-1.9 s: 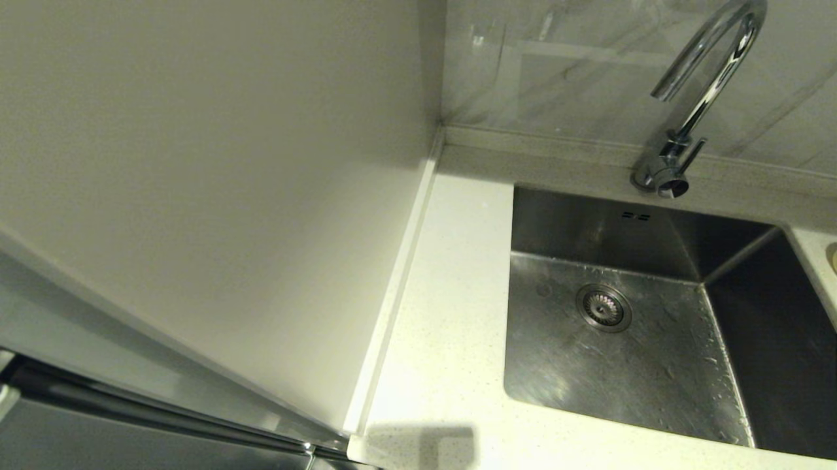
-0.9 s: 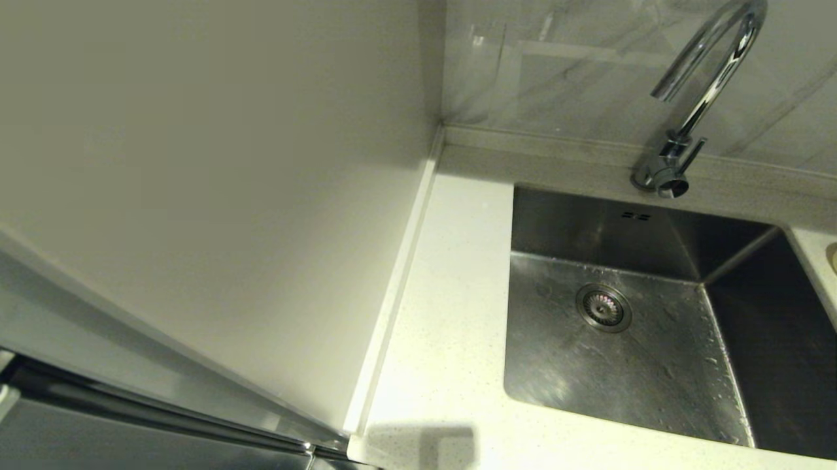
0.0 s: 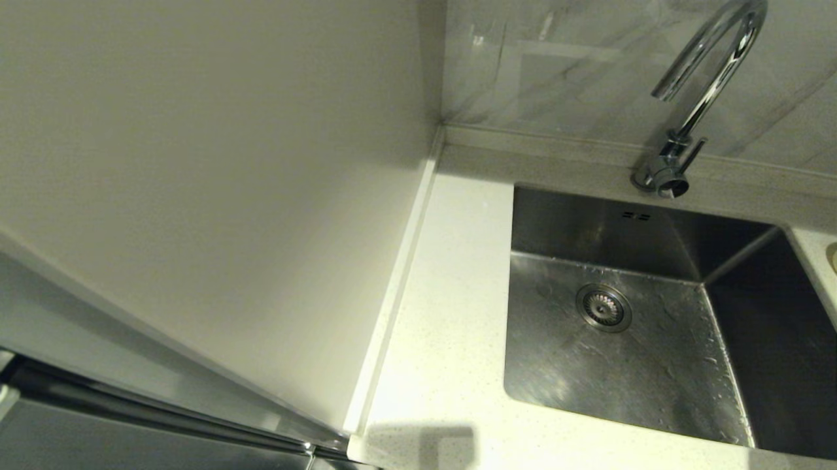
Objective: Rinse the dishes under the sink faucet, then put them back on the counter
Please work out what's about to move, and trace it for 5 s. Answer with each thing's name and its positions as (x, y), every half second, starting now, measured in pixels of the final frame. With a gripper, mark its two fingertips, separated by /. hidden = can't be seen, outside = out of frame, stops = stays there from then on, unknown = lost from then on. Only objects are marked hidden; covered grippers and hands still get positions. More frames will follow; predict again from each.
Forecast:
robot's right gripper: outside outside outside outside outside outside outside (834, 264)/outside (833, 269)/outside outside (825, 244)/(827, 244)

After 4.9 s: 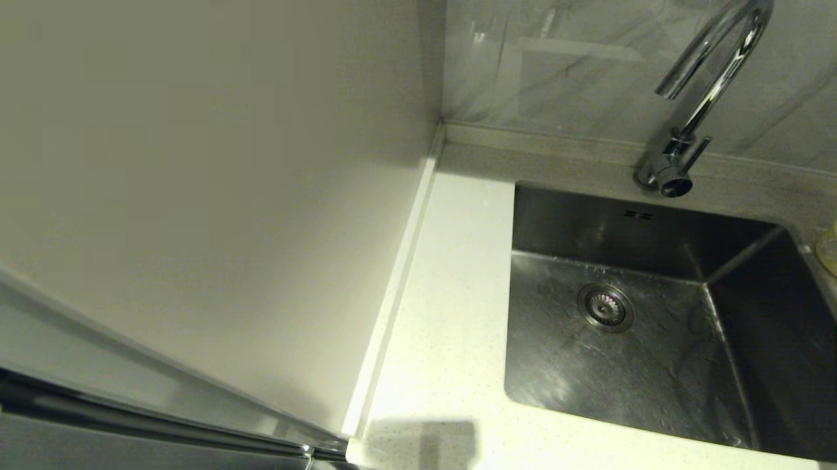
yellow bowl: (833, 251) (824, 262) (816, 274) (773, 297) (736, 314) (723, 322) (700, 313) (687, 311) (679, 310) stops
robot's right gripper: (824, 251)/(825, 251) outside (804, 254)/(806, 255) (729, 319)/(730, 318) (699, 313)/(701, 313) (681, 321)/(682, 321) (664, 306)/(666, 306) (657, 298)/(659, 298) (643, 296)/(669, 297) (658, 279)/(706, 287) (808, 262)/outside

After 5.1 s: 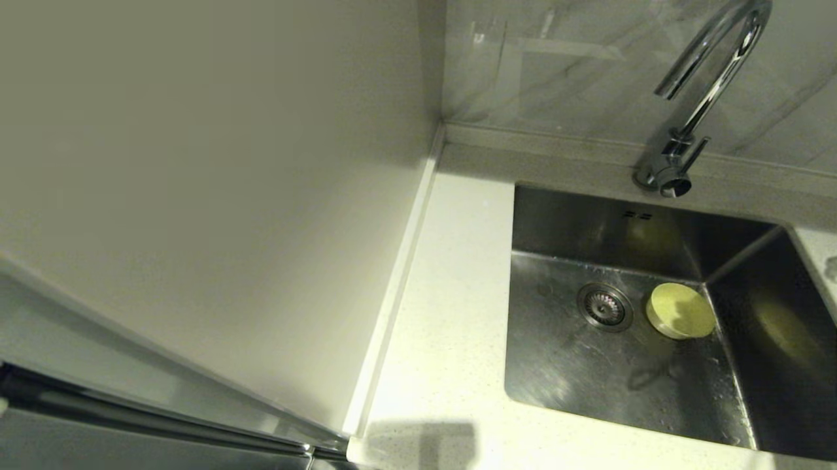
white bowl: hidden hidden hidden hidden hidden hidden (798, 330) (771, 339) (743, 361) (725, 376) (702, 380)
robot's right gripper: (833, 265)/outside outside outside outside outside outside (798, 301)/(800, 301) (716, 340)/(717, 340) (696, 350)/(697, 350) (680, 376)/(681, 376) (664, 370)/(666, 370)

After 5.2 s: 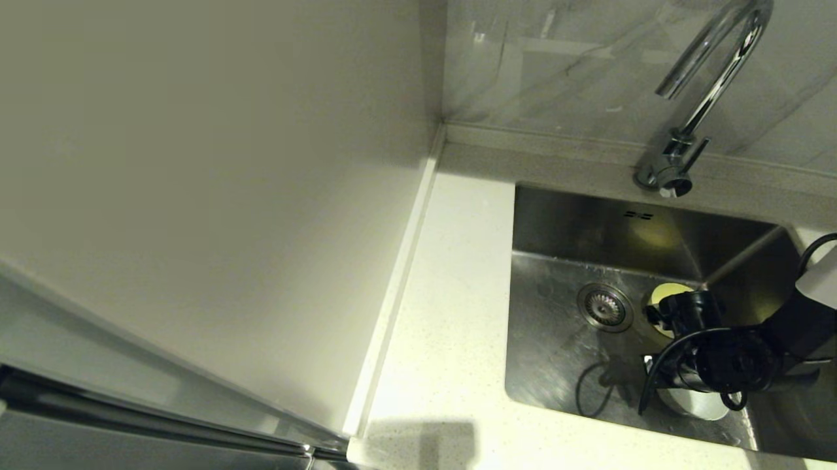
robot's right gripper: (654, 371)/(673, 370) (656, 353)/(702, 354) (746, 303)/(821, 312) outside outside outside outside outside outside outside (793, 365)/(795, 365)

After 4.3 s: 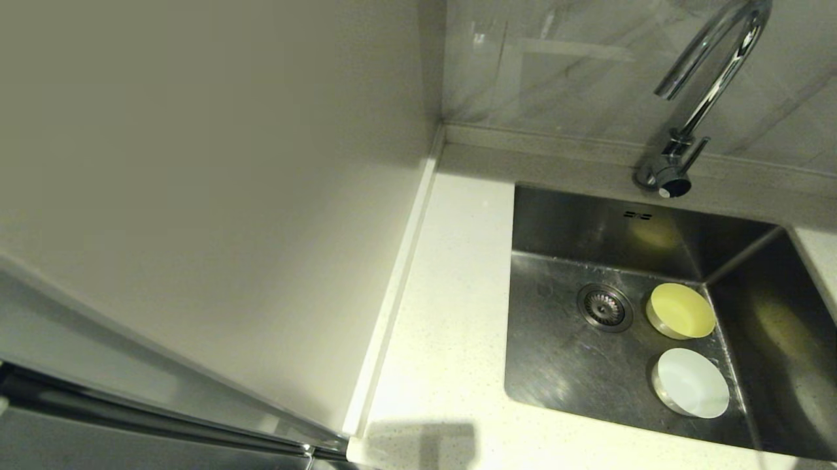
pale blue bowl: hidden hidden hidden (701, 339) hidden hidden hidden hidden (582, 309) stops
robot's right gripper: outside outside (735, 342)/(737, 342) (655, 335)/(656, 334) (604, 320)/(605, 320) (575, 308)/(576, 308) (565, 304)/(566, 304) (547, 307)/(578, 306) (574, 295)/(625, 295) (700, 276)/(781, 286) outside

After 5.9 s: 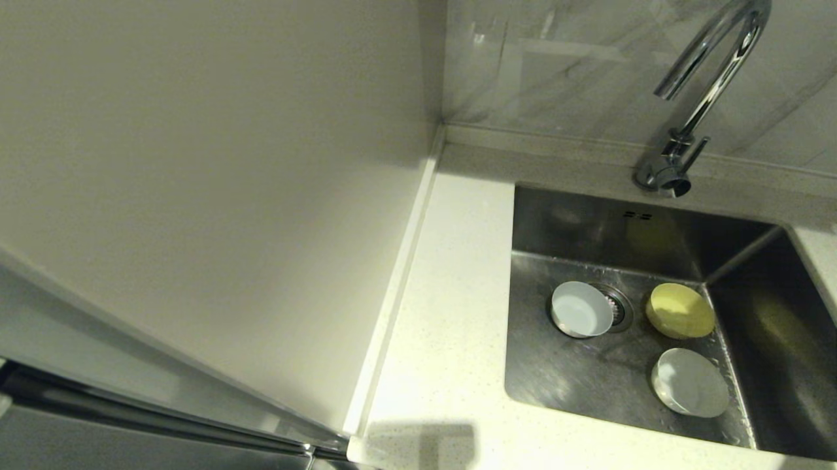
robot's right gripper: outside (765, 185)/(765, 186) (763, 168)/(763, 170) (755, 142)/(754, 143) (738, 124)/(737, 126) (712, 135)/(711, 136) (702, 143)/(701, 144) (725, 160)/(724, 161) (727, 144)/(726, 145) (696, 137)/(695, 138) (696, 155)/(695, 156)

